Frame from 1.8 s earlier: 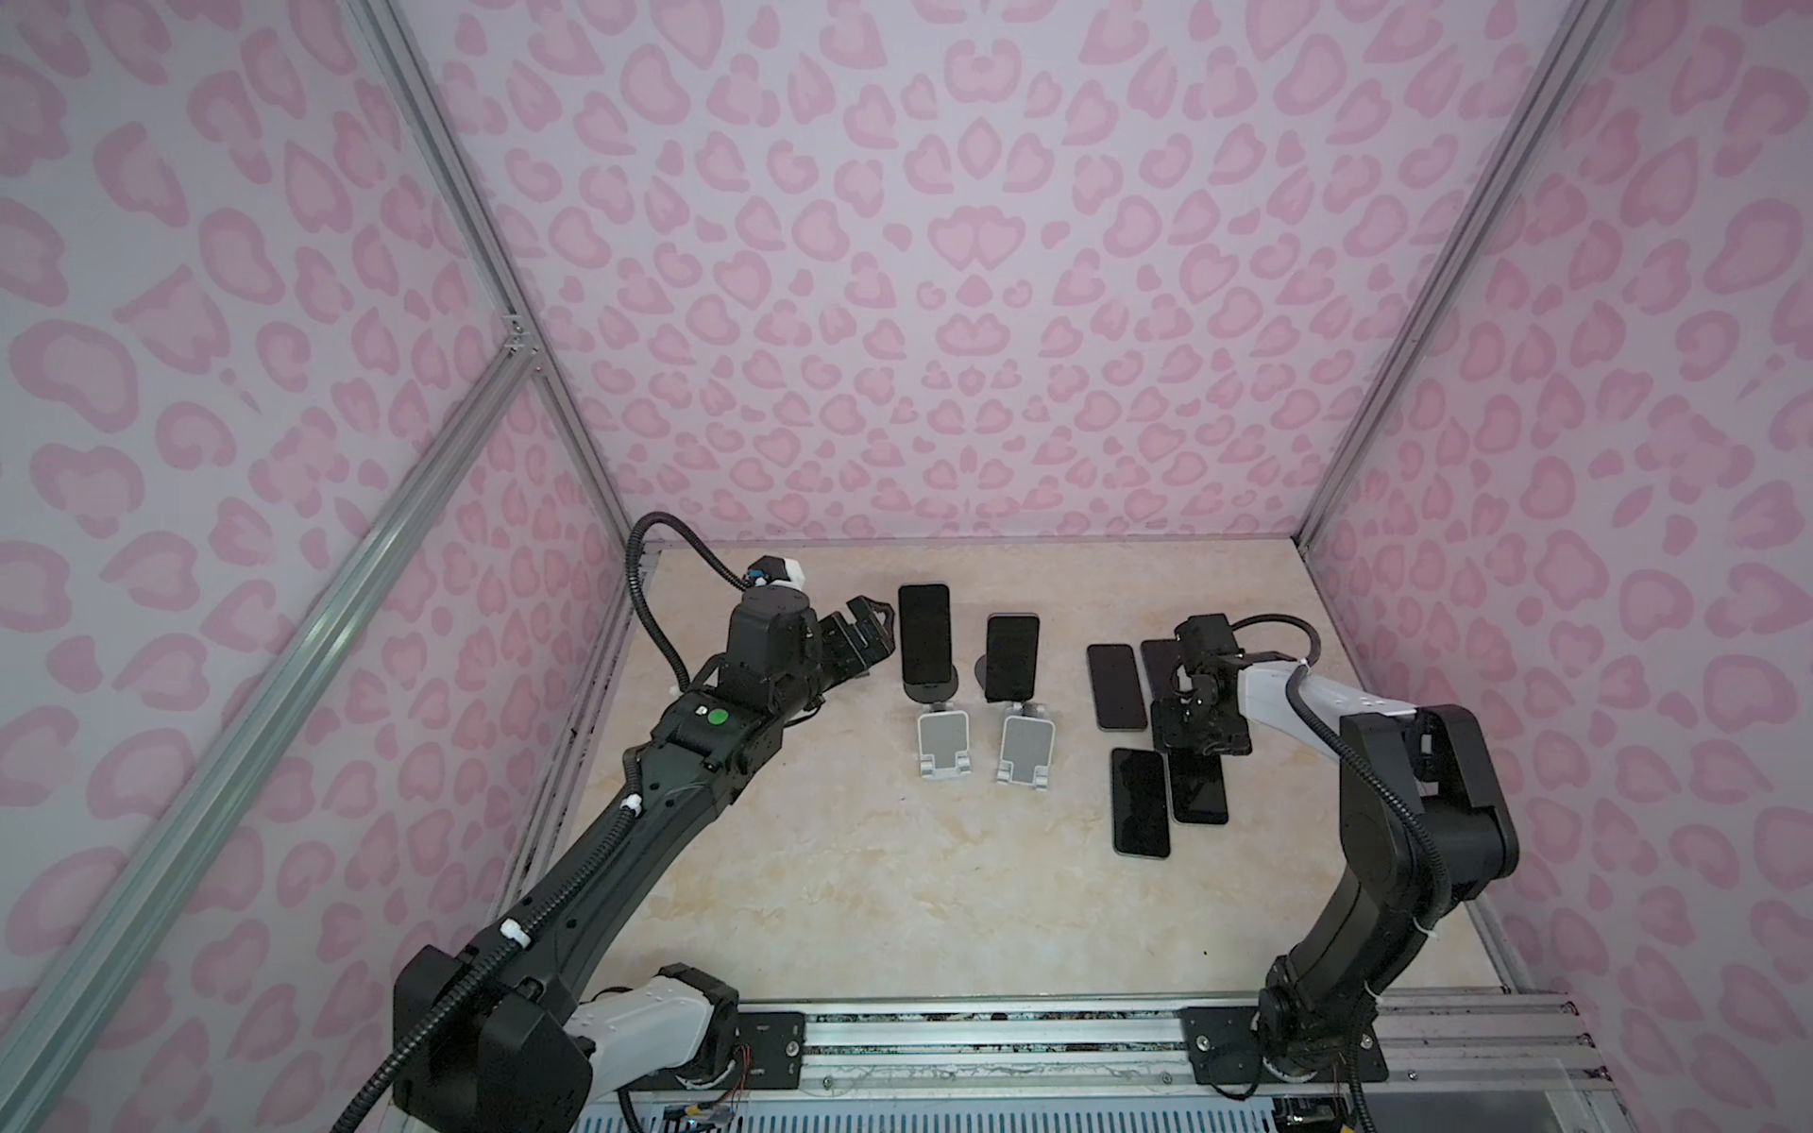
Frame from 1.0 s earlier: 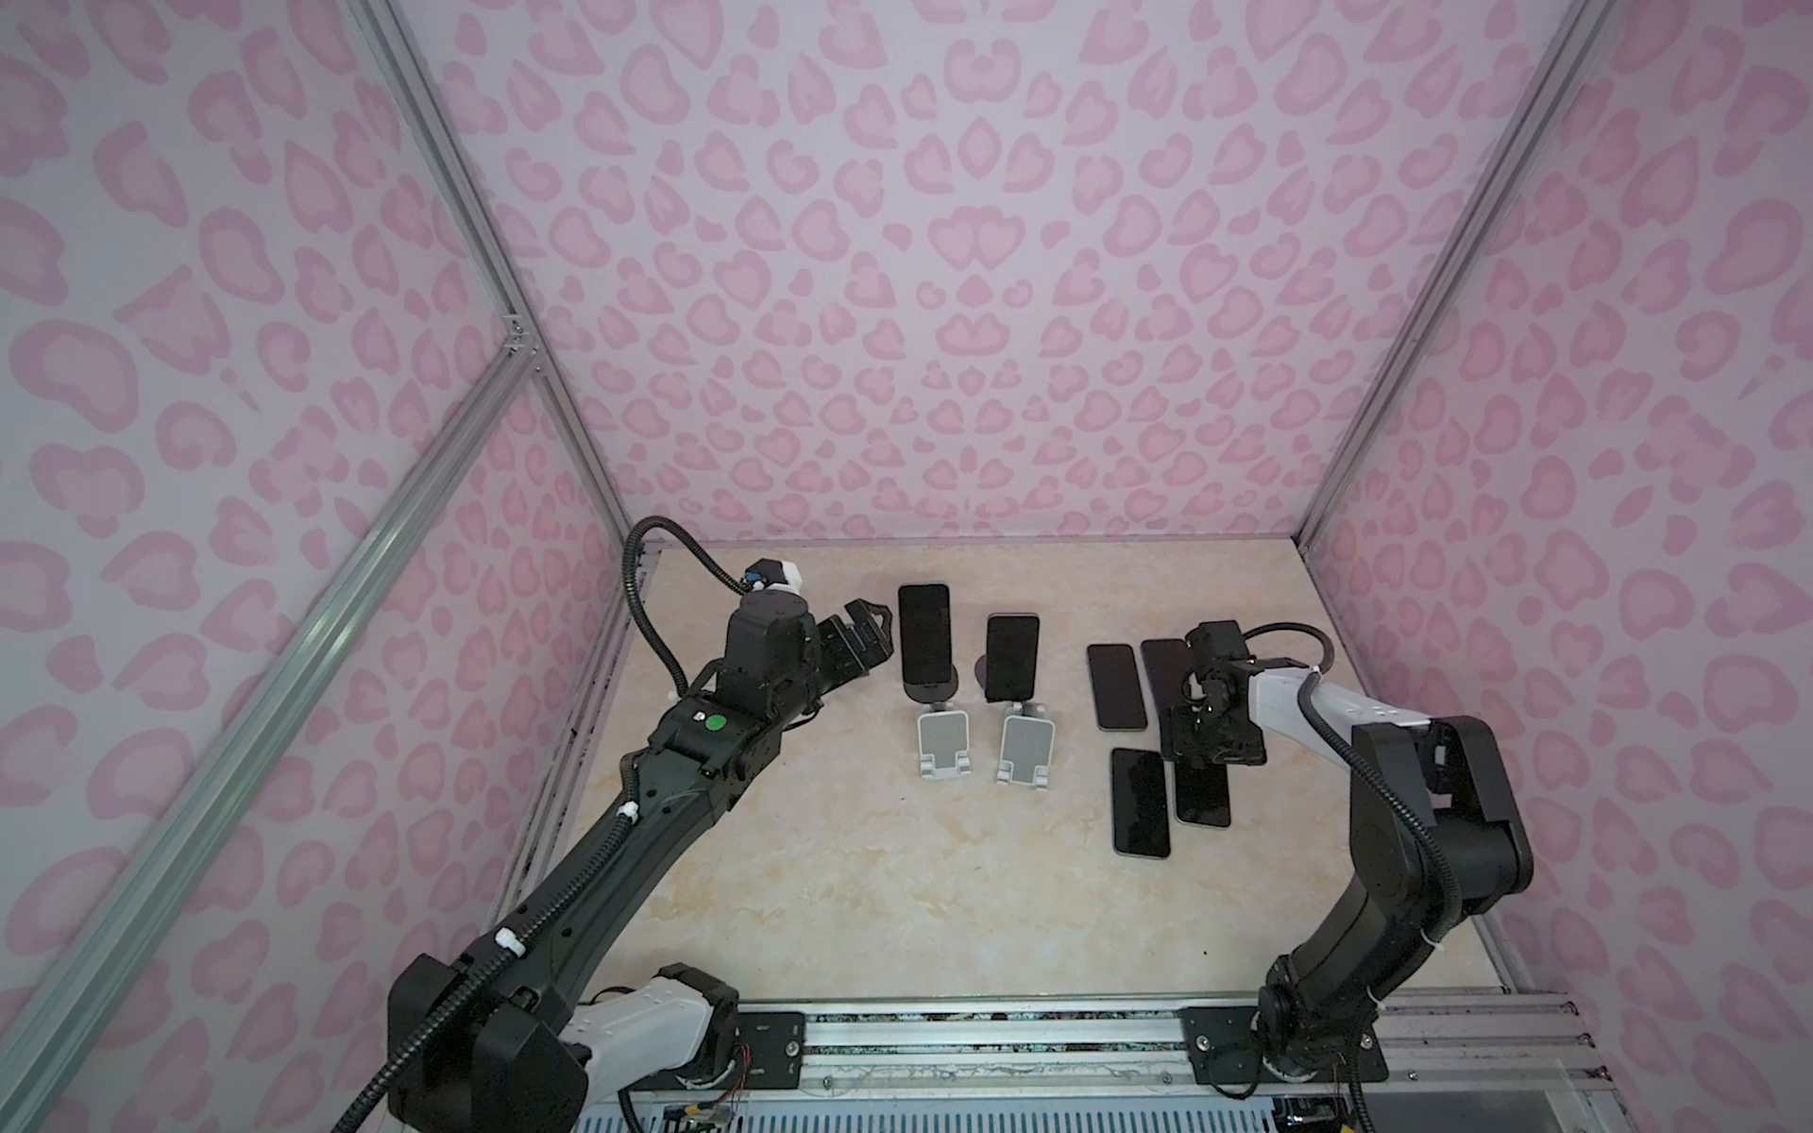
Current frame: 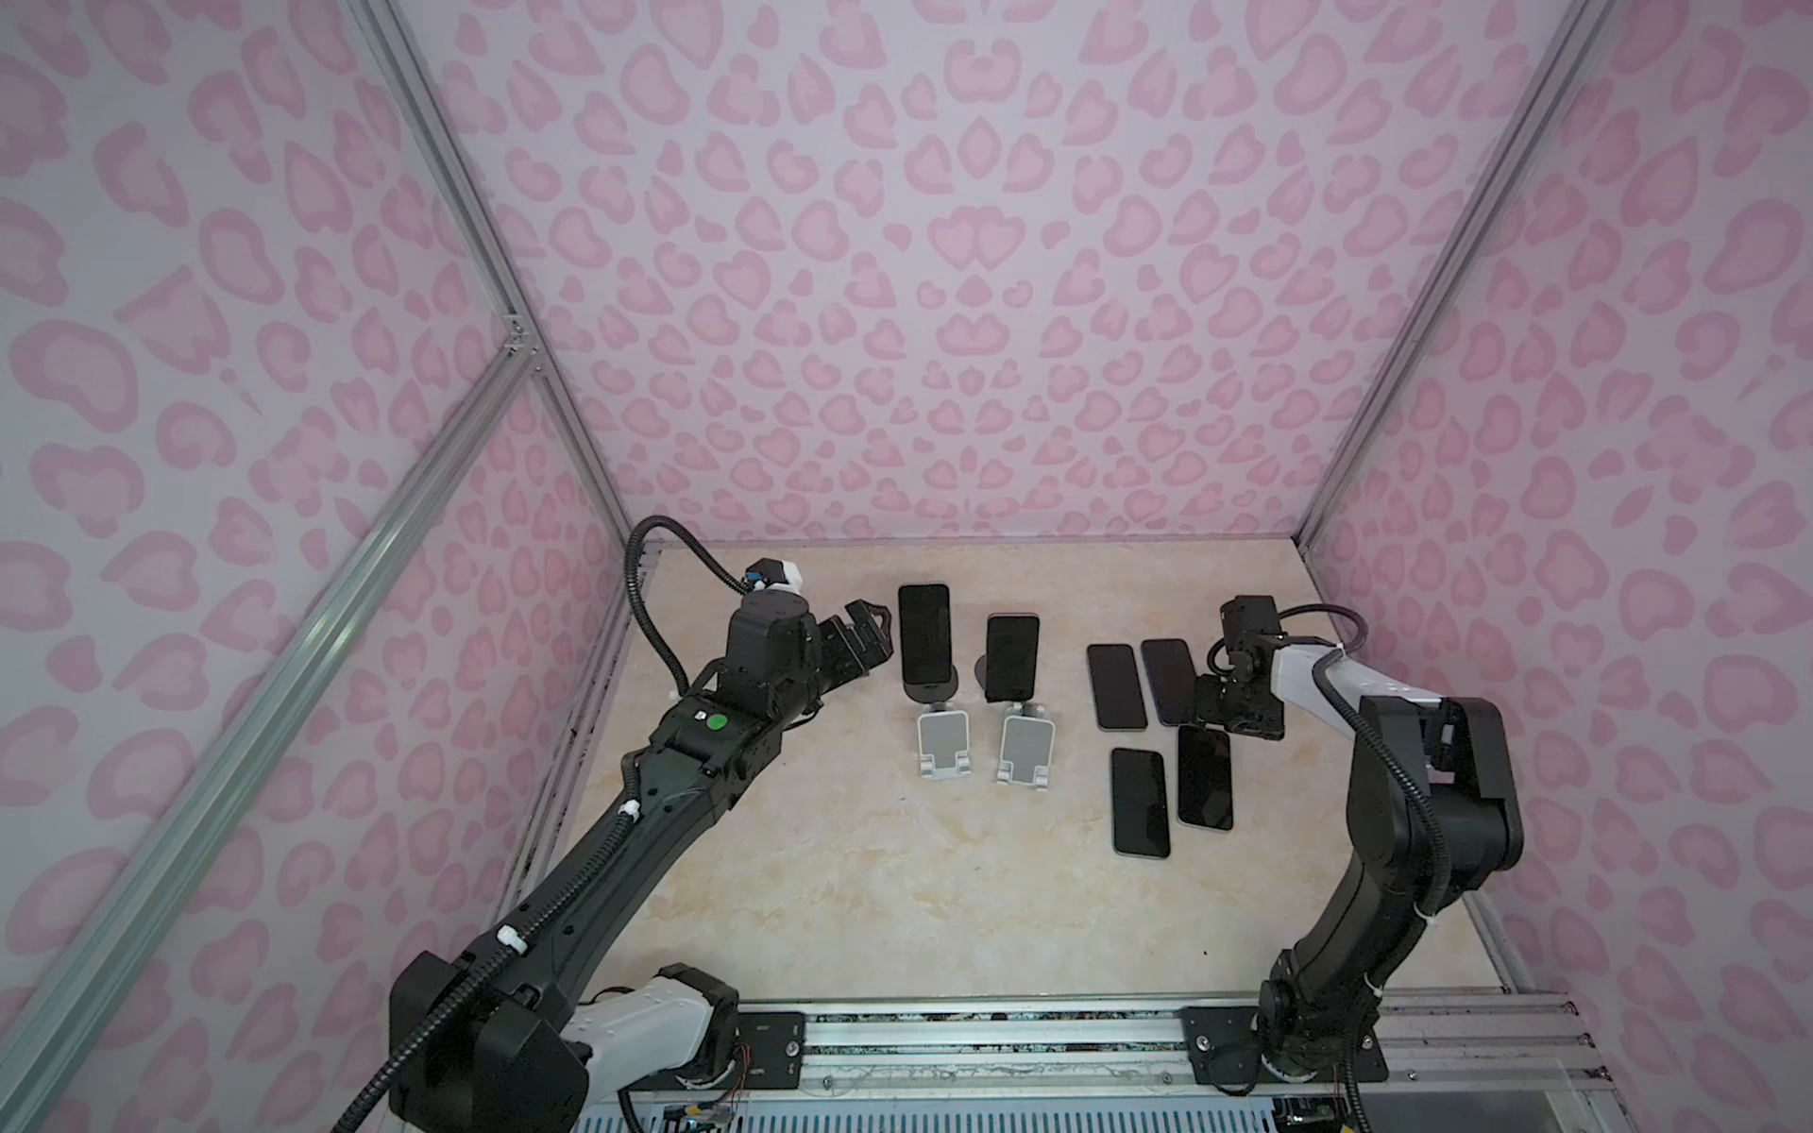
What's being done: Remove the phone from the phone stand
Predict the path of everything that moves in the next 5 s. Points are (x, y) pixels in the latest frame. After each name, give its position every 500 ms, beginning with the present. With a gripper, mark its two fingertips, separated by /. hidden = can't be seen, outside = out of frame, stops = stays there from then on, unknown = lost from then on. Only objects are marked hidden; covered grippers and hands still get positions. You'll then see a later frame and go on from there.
silver phone stand: (943, 742) (943, 742) (943, 742) hidden hidden (946, 736) (939, 736) (889, 740) (791, 722) (799, 722) (821, 722)
robot's left gripper: (826, 644)/(888, 612) (826, 644)/(888, 612) (826, 641)/(888, 611) (863, 708)/(938, 697) (909, 740)/(982, 739) (901, 731)/(963, 725) (902, 730)/(953, 726) (858, 726)/(907, 719) (752, 725)/(797, 704) (761, 722)/(806, 701) (806, 711)/(853, 695)
robot's right gripper: (1199, 720)/(1249, 727) (1192, 741)/(1243, 749) (1189, 694)/(1242, 704) (1125, 683)/(1185, 688) (1142, 692)/(1204, 701) stops

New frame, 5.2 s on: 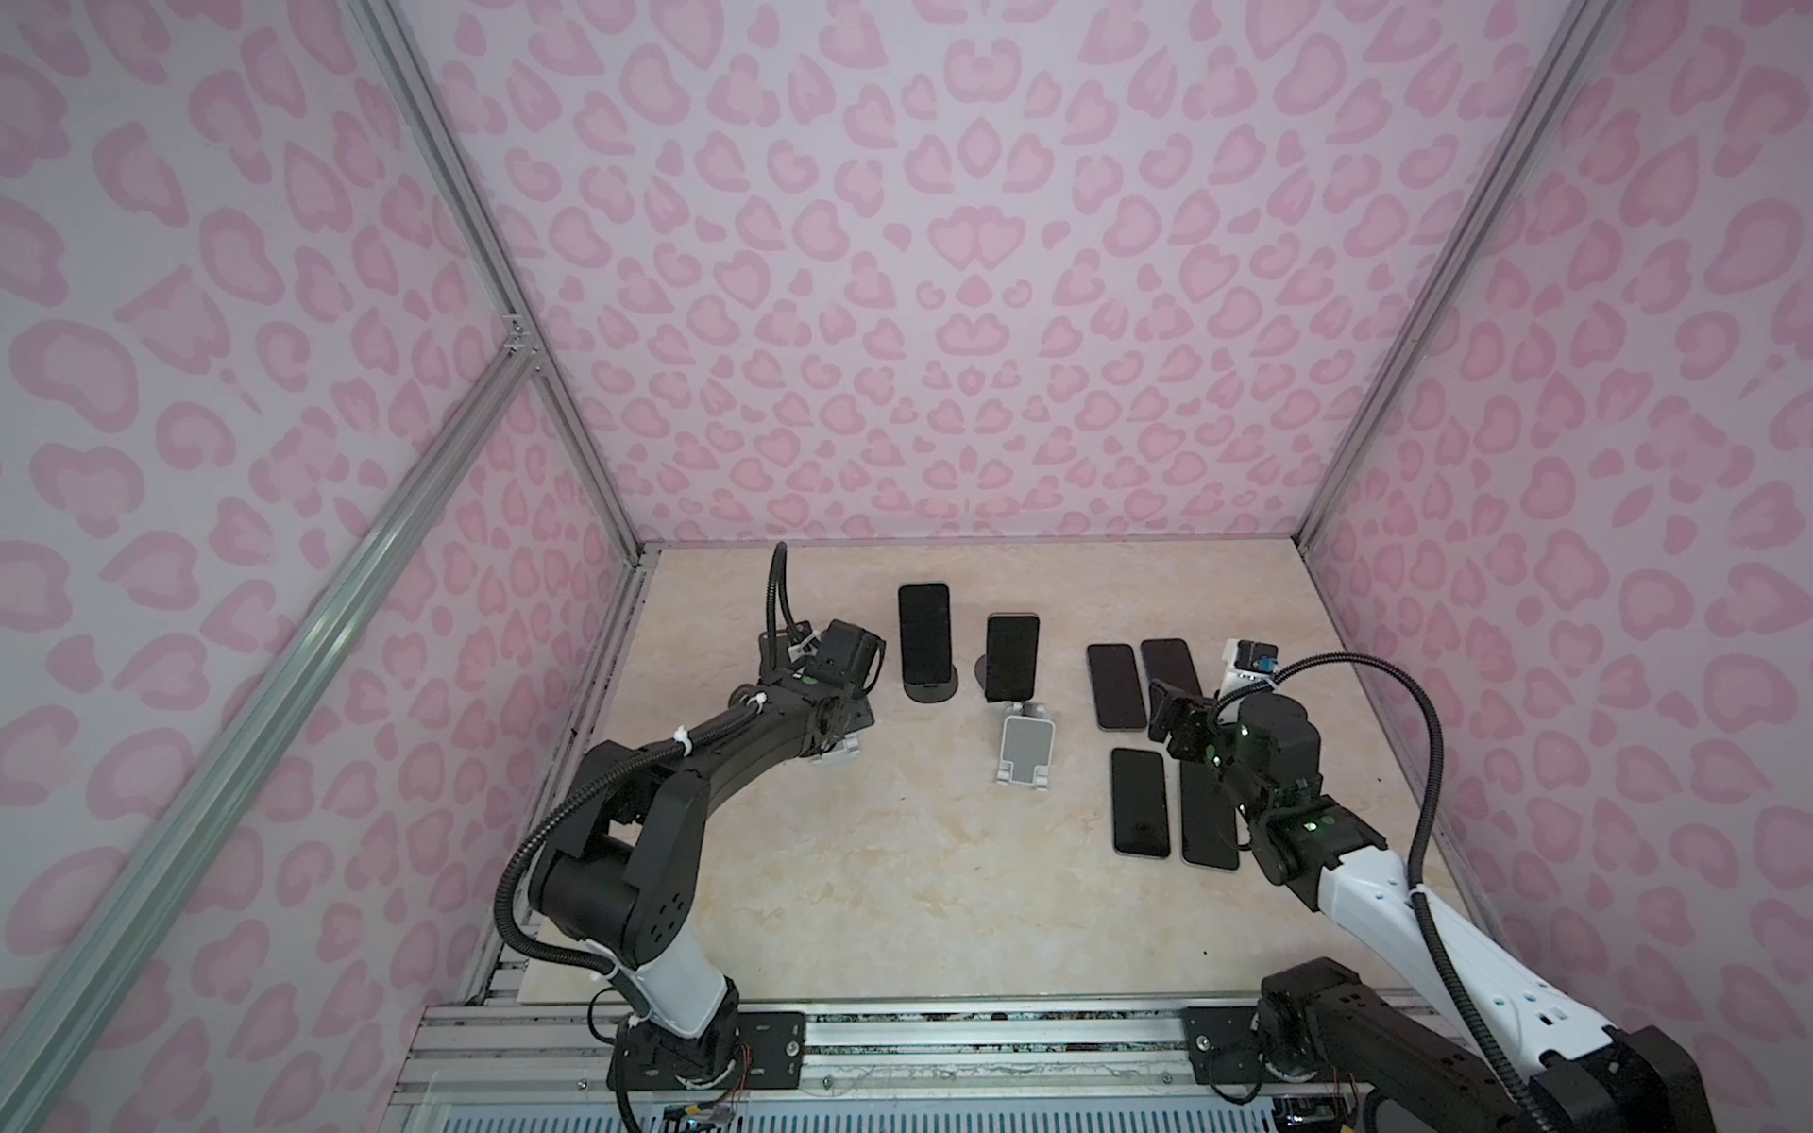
silver phone stand: (1025, 745) (1025, 745) (1025, 745) (1029, 746) (1030, 748) hidden hidden hidden (833, 802) stops
robot's left gripper: (804, 719)/(850, 704) (802, 704)/(869, 690) (943, 720)/(1019, 731) (1003, 741)/(1075, 750) (1007, 740)/(1054, 746) (959, 747)/(1010, 752) (797, 782)/(848, 766) (732, 767)/(781, 742) (804, 778)/(855, 767) (798, 810)/(848, 796) (809, 792)/(873, 775)

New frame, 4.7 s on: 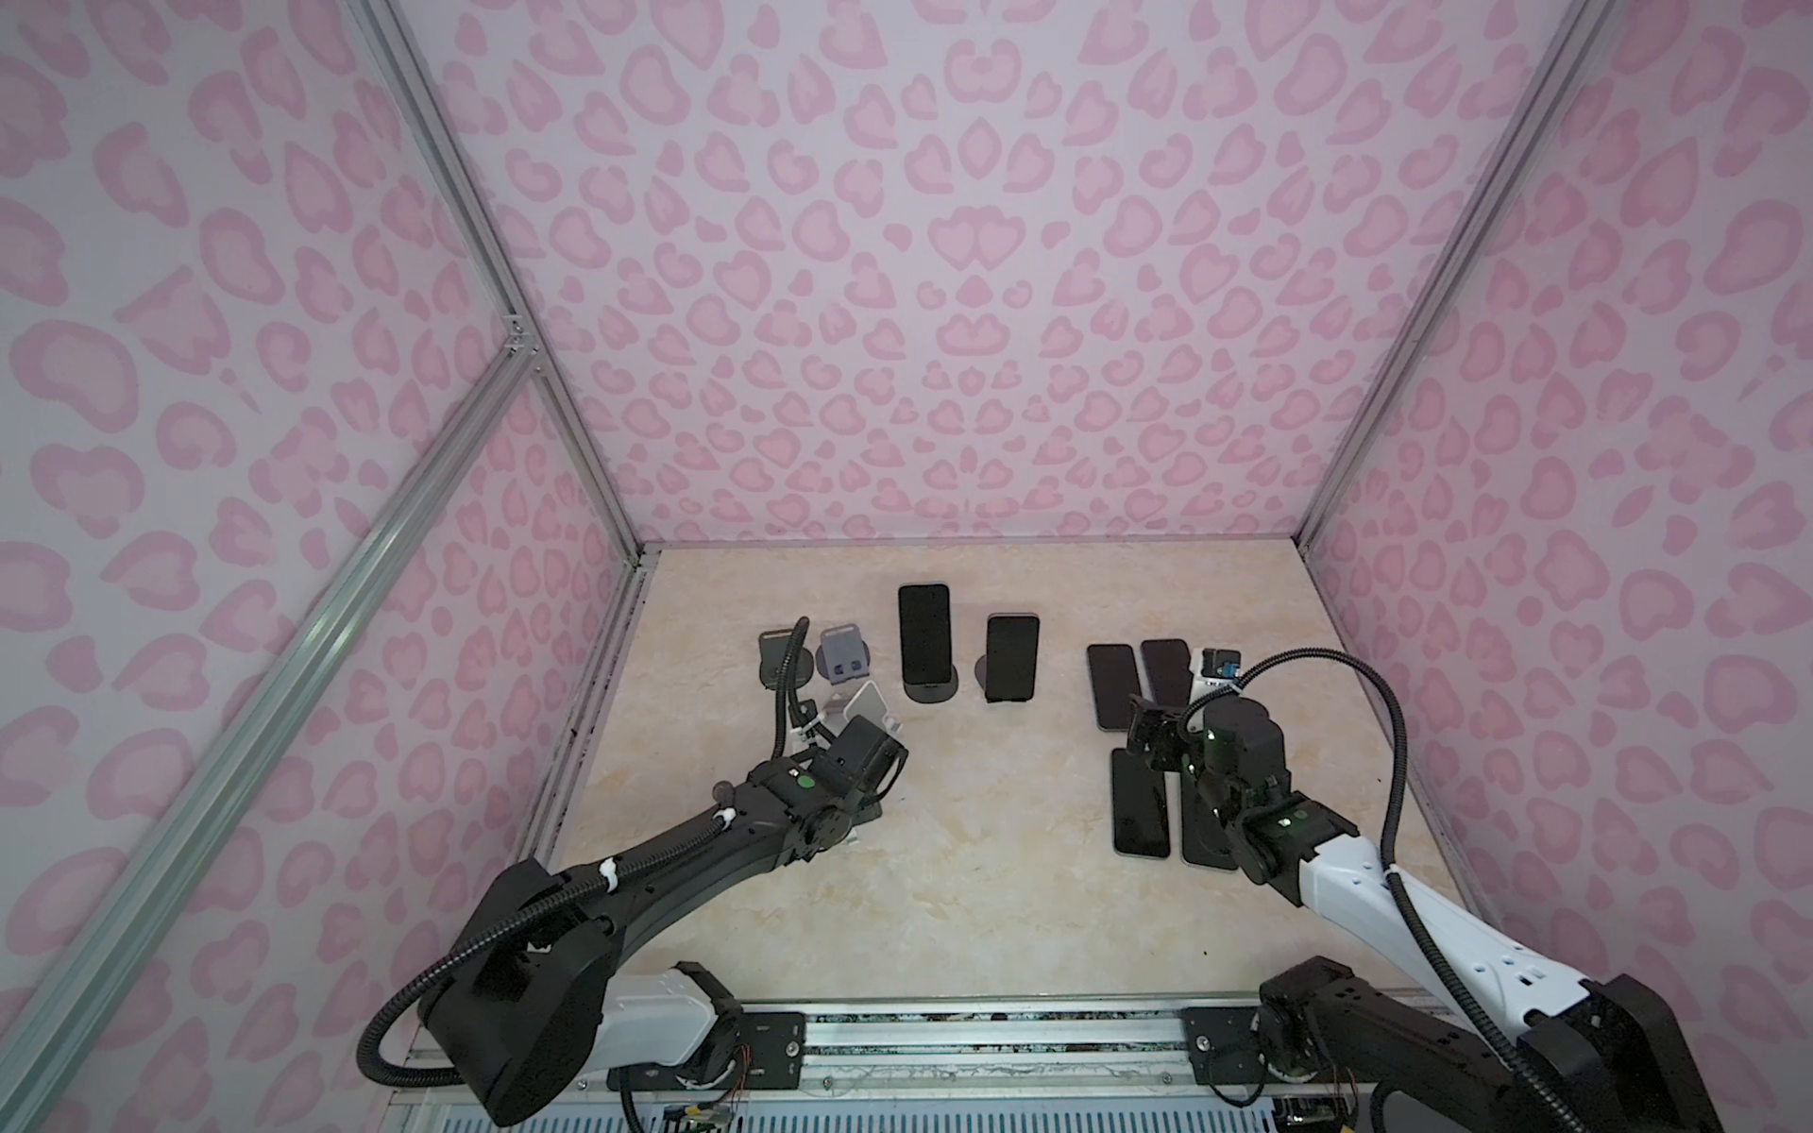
robot's left gripper: (798, 802)/(855, 786) (804, 785)/(876, 763) (735, 690)/(815, 660) (742, 647)/(816, 617) stops
robot's right gripper: (1129, 700)/(1195, 704) (1128, 699)/(1194, 703) (1121, 700)/(1188, 703) (1055, 653)/(1127, 654) (988, 602)/(1058, 601) (983, 602)/(1052, 599) (978, 602)/(1045, 602) (985, 609)/(1052, 610) (981, 612)/(1046, 615) stops

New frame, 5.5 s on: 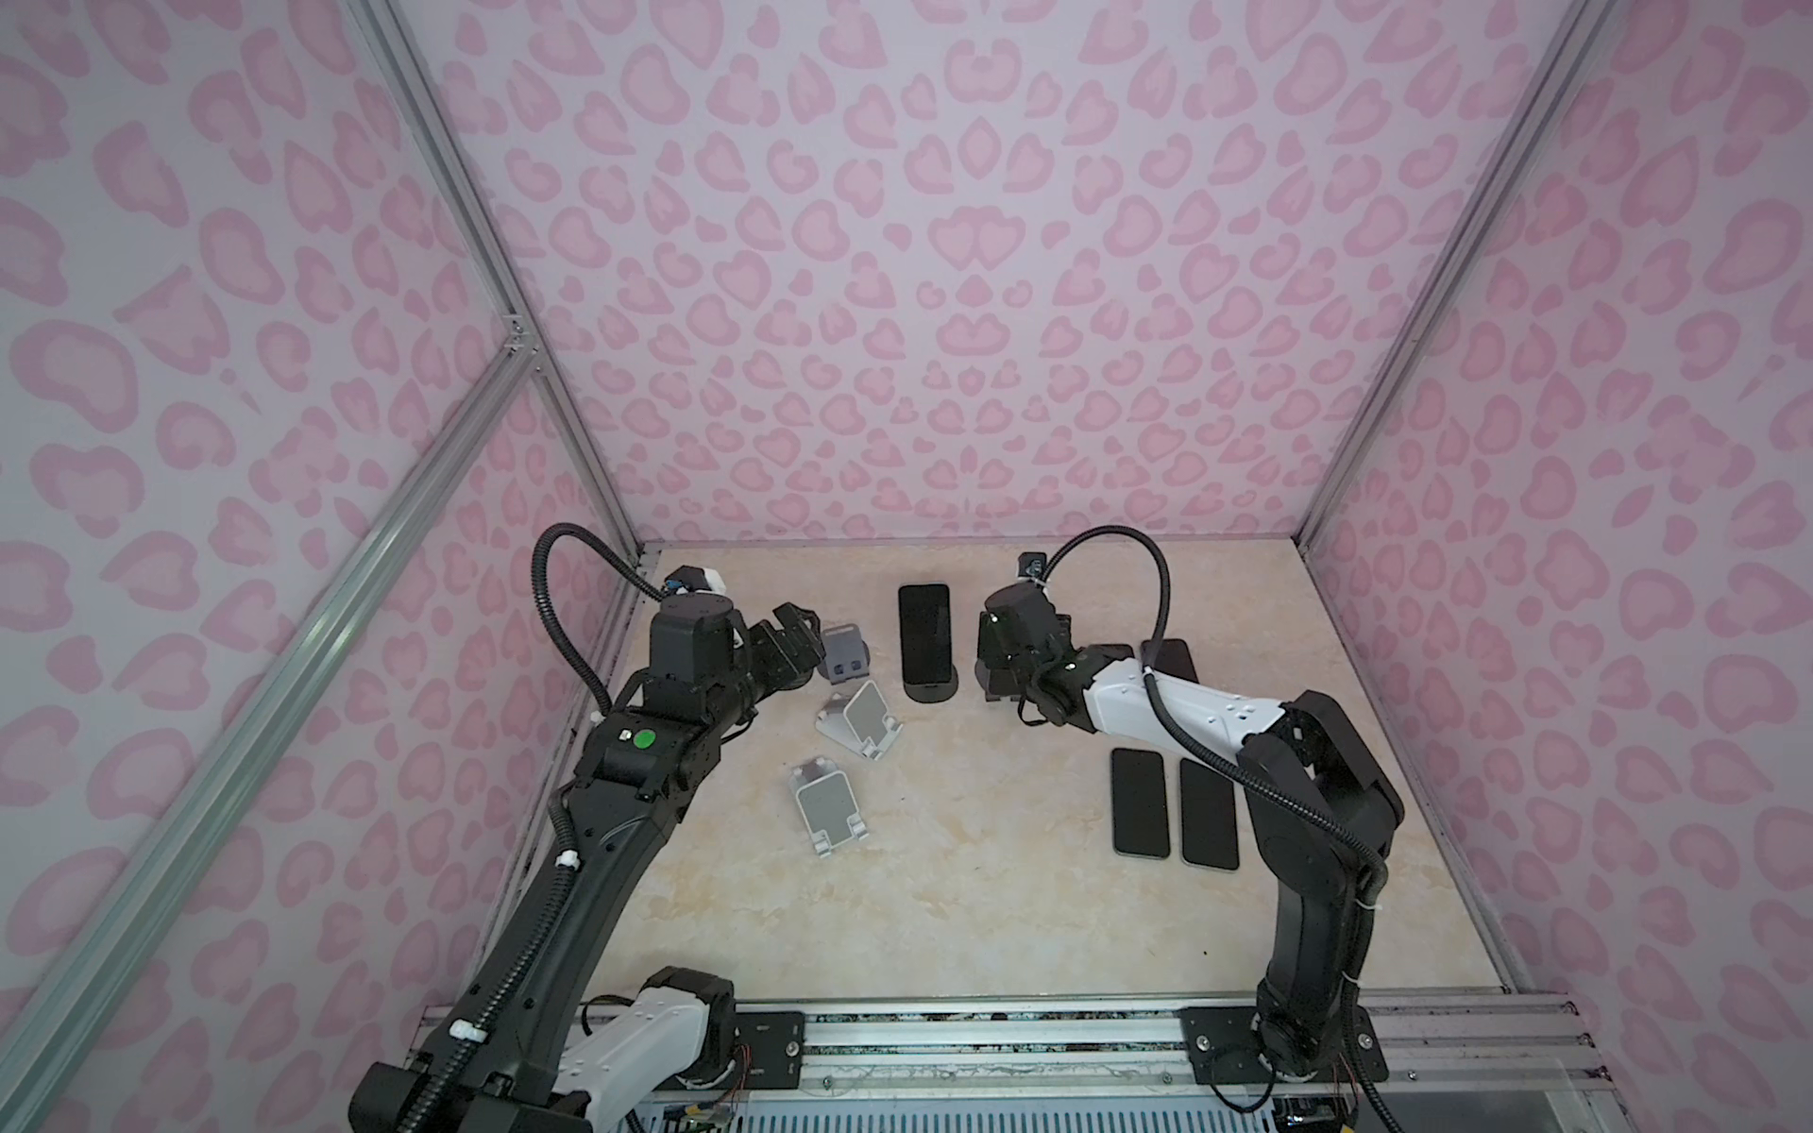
black phone: (1014, 654) (1028, 666) (1042, 713) (1054, 765) (1061, 801) (1062, 808) (1062, 810) (1065, 830) (1065, 813) stops
robot's left gripper: (752, 656)/(814, 617) (766, 653)/(827, 615) (818, 656)/(876, 627) (909, 678)/(967, 668) stops
robot's right gripper: (989, 619)/(1038, 620) (1007, 627)/(1059, 627) (1032, 672)/(1086, 672) (1029, 722)/(1085, 718) (1034, 766)/(1088, 764) (1040, 764)/(1093, 765) (1027, 764)/(1078, 763) (1031, 786)/(1081, 784) (1037, 771)/(1087, 771) stops

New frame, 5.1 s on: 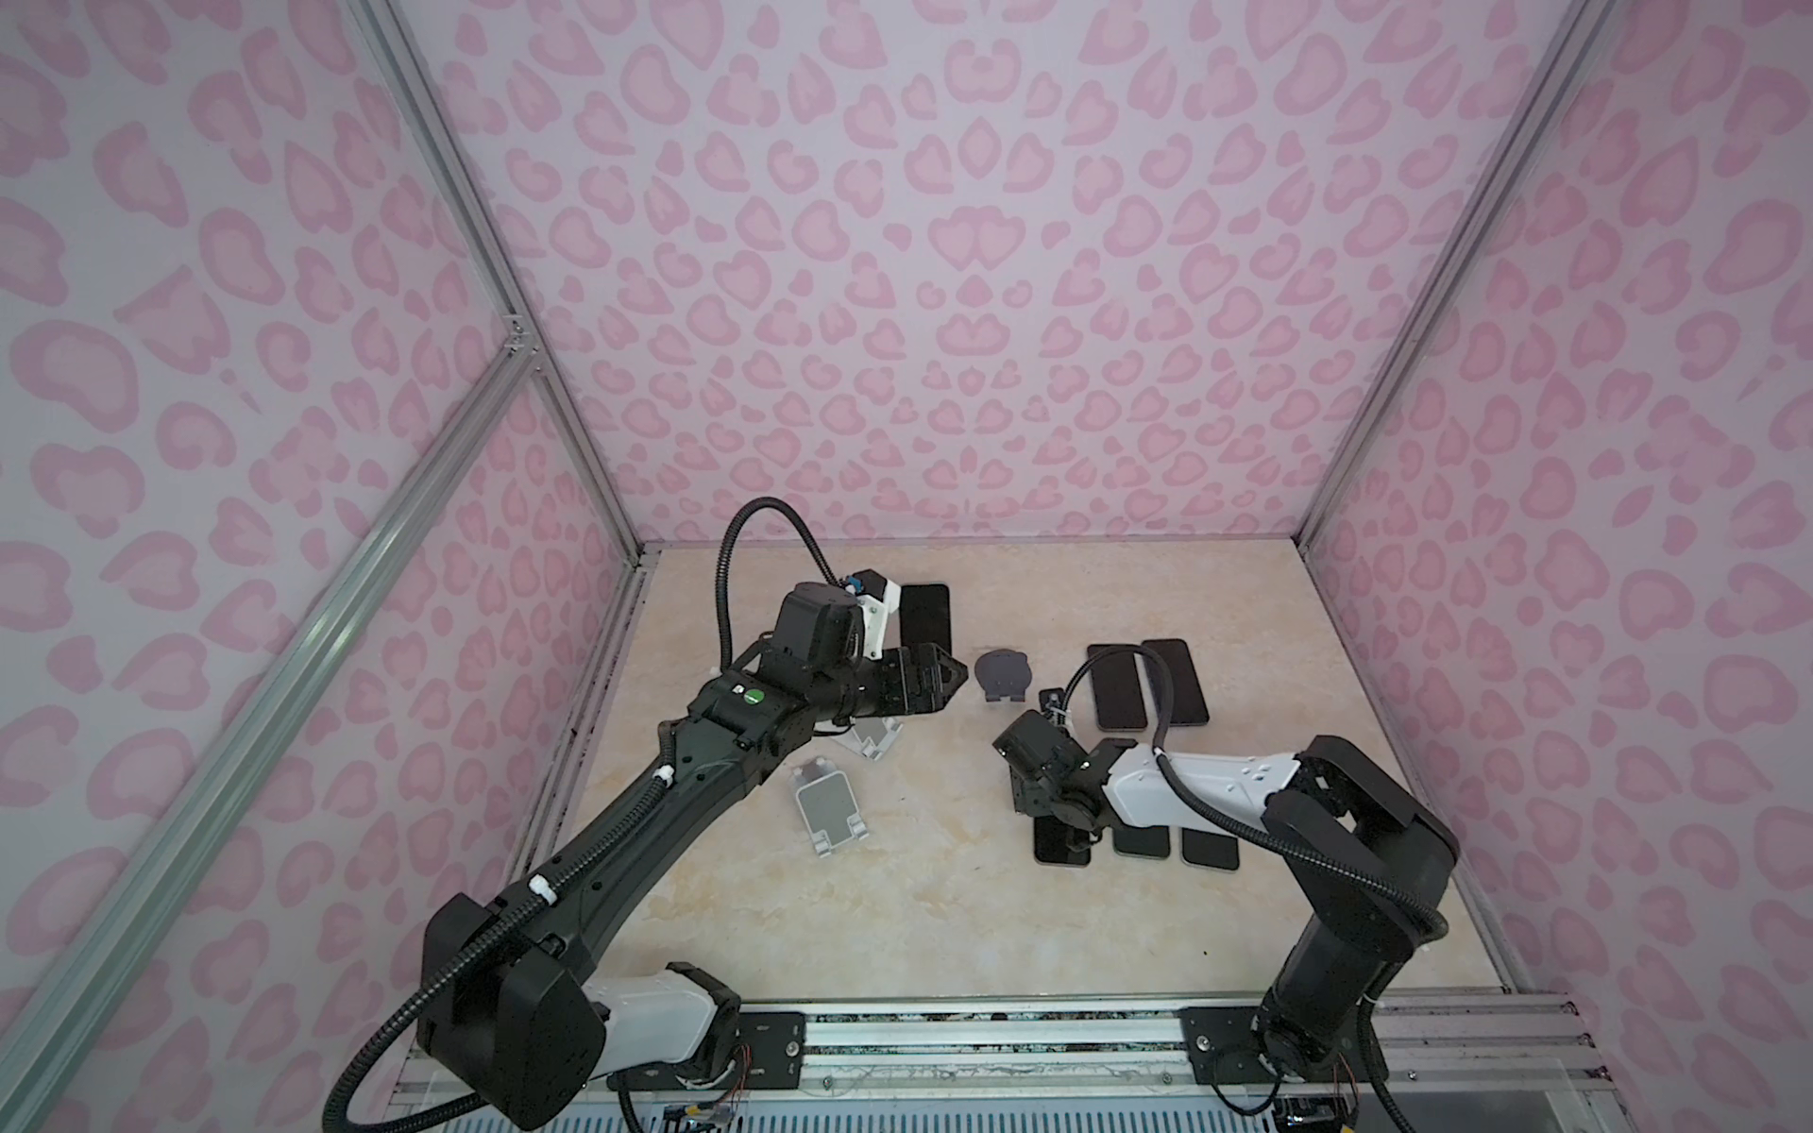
black phone: (924, 634) (924, 634) (924, 634) (924, 634) (924, 634) (924, 634) (924, 634) (924, 635) (933, 648) (949, 691) (962, 763)
robot's left gripper: (907, 679)/(967, 673) (825, 659)/(894, 643) (771, 659)/(840, 627) (773, 659)/(842, 627) (776, 660)/(844, 628) (779, 661)/(847, 629) (779, 660)/(847, 629) (781, 659)/(848, 628) (786, 658)/(851, 627) (790, 660)/(855, 630) (804, 662)/(866, 633)
robot's right gripper: (1027, 780)/(1087, 773) (994, 712)/(1067, 703) (904, 608)/(976, 607) (896, 602)/(966, 600) (895, 610)/(962, 608) (894, 613)/(958, 612) (898, 620)/(951, 619) (899, 625)/(947, 622) (909, 623)/(959, 619) (946, 658)/(999, 654) (948, 737)/(1001, 733)

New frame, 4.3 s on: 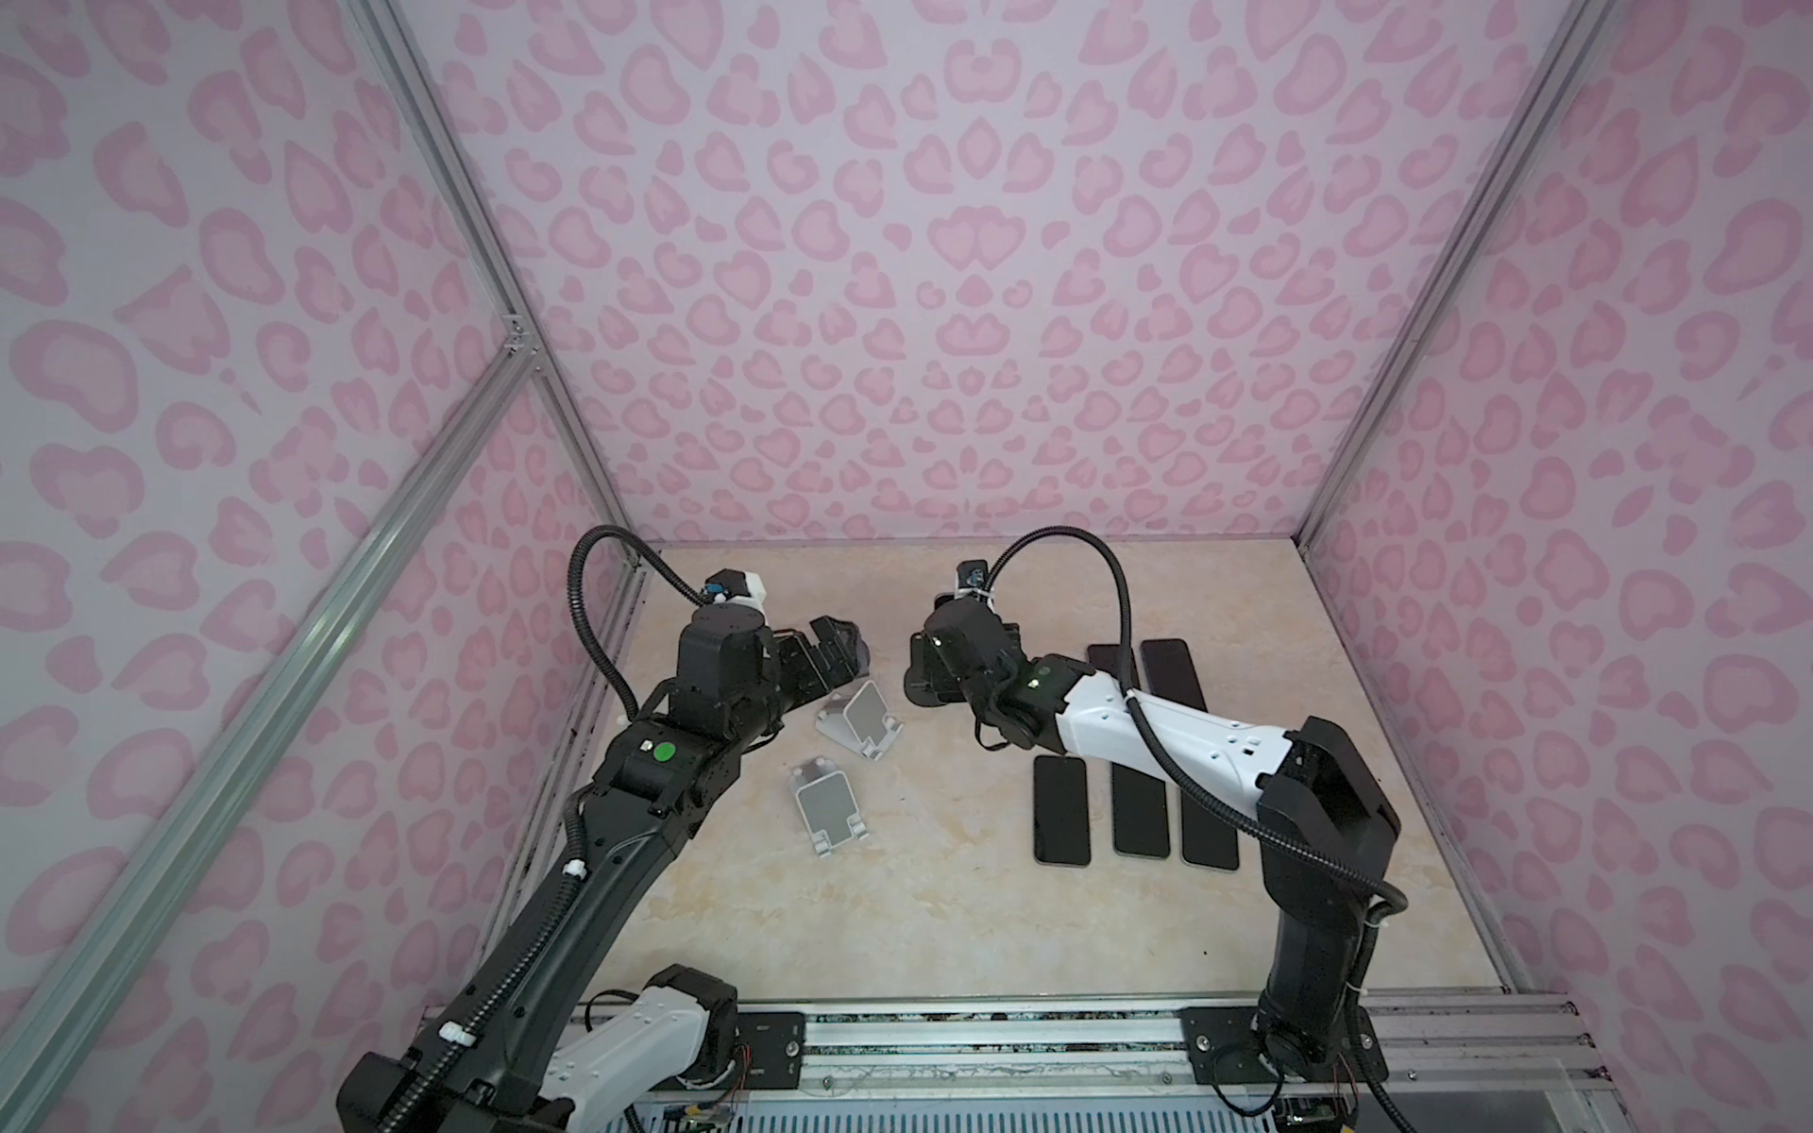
black phone: (943, 663) (957, 734) (969, 804) (977, 821) stops
robot's left gripper: (788, 659)/(853, 628) (793, 662)/(857, 632) (825, 666)/(885, 639) (830, 667)/(890, 642) (832, 669)/(893, 644) (833, 669)/(893, 645) (833, 669)/(893, 645) (833, 669)/(895, 646) (832, 668)/(894, 644) (822, 663)/(886, 640) (812, 650)/(880, 633)
robot's right gripper: (932, 635)/(984, 631) (949, 701)/(1003, 698) (943, 778)/(996, 775) (951, 802)/(1004, 800) (950, 800)/(1002, 800) (948, 799)/(998, 800) (950, 791)/(999, 793) (949, 791)/(1001, 792) (955, 797)/(1008, 796) (963, 800)/(1022, 797) (962, 776)/(1029, 763)

